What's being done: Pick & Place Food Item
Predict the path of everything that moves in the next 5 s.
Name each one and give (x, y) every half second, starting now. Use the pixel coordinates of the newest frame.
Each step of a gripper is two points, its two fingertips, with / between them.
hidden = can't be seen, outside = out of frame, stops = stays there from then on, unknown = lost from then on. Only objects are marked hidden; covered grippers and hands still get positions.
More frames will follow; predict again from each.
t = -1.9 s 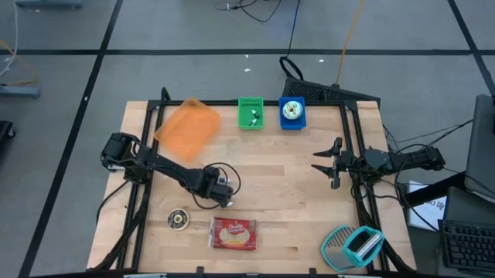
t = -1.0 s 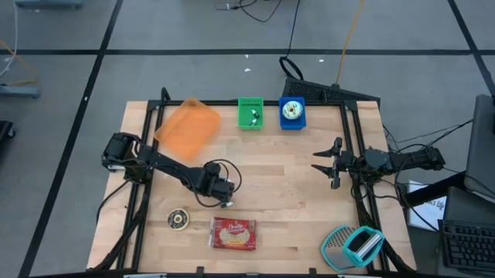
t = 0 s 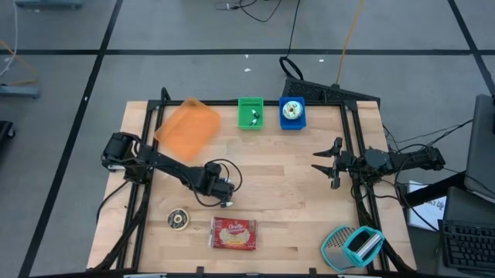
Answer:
robot's left gripper: (212, 184)/(218, 186) (214, 184)/(217, 185) (220, 176)/(222, 177) (246, 154)/(248, 155) (248, 117)/(250, 118) (245, 101)/(247, 101) (247, 110)/(248, 111) (247, 111)/(249, 112) (246, 111)/(249, 112) (245, 109)/(252, 112) (253, 106)/(258, 109)

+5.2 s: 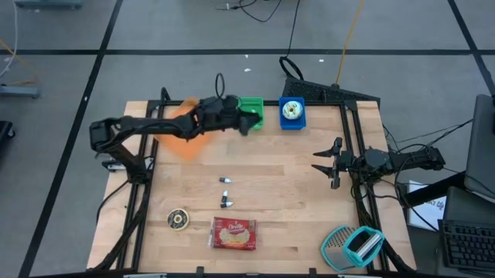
small black and white piece: (227, 205) (227, 205) hidden (227, 205) hidden hidden hidden hidden hidden hidden (253, 185)
robot's left gripper: (259, 115)/(262, 119) (263, 183)/(261, 191) (246, 209)/(244, 221) (229, 199)/(230, 210) (227, 202)/(229, 212) (228, 197)/(231, 207) (224, 199)/(227, 208) (222, 200)/(225, 208) (226, 201)/(228, 205) (234, 200)/(236, 203) (251, 190)/(252, 194)

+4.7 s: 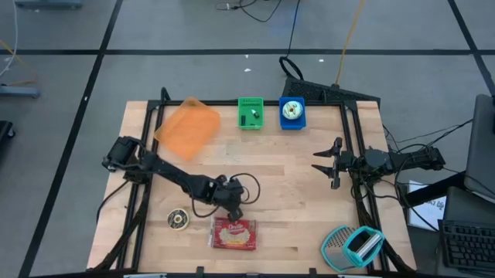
small black and white piece: hidden (253, 185) (254, 162) (256, 138) (255, 117) (252, 110) (251, 109) (250, 109) (250, 109) (250, 109) hidden
robot's left gripper: (240, 197)/(242, 201) (257, 183)/(258, 187) (267, 156)/(269, 160) (264, 132)/(266, 136) (256, 114)/(258, 117) (252, 107)/(255, 110) stops

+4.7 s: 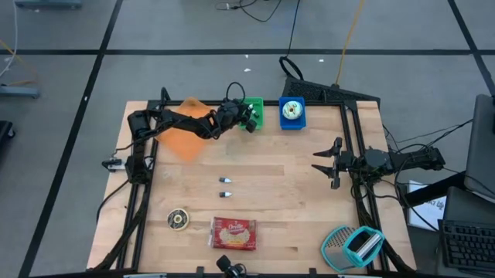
robot's left gripper: (250, 106)/(252, 109) (249, 108)/(252, 110) (249, 108)/(252, 110) (246, 106)/(254, 112) (248, 107)/(257, 113) (267, 122)/(272, 131) (277, 160)/(278, 172) (246, 179)/(249, 193) (230, 184)/(234, 197) (224, 187)/(228, 198) (228, 189)/(231, 201)

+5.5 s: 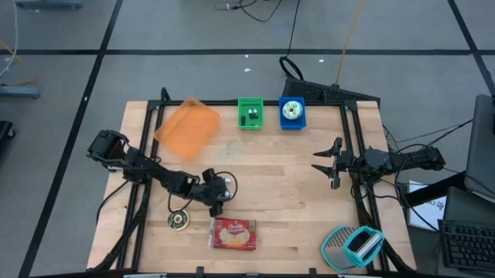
small black and white piece: (225, 195) (225, 195) (225, 195) (225, 195) (225, 195) (226, 195) (230, 190) (241, 170) (244, 147) (244, 127) (251, 117)
robot's left gripper: (227, 186)/(230, 199) (227, 188)/(230, 201) (227, 189)/(230, 202) (227, 189)/(229, 202) (227, 194)/(228, 202) (227, 193)/(229, 199) (235, 193)/(236, 196) (249, 171)/(250, 175) (247, 141)/(250, 144) (240, 120)/(243, 123) (258, 114)/(261, 117)

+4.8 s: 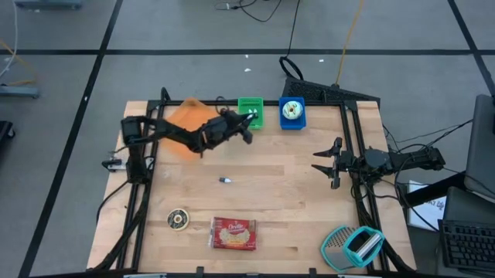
robot's left gripper: (251, 115)/(254, 117) (256, 113)/(259, 115) (254, 113)/(258, 115) (252, 112)/(256, 113) (252, 113)/(260, 116) (264, 118)/(269, 125) (257, 153)/(259, 163) (237, 169)/(239, 178) (228, 170)/(230, 177) (226, 177)/(228, 184) (226, 177)/(226, 185)

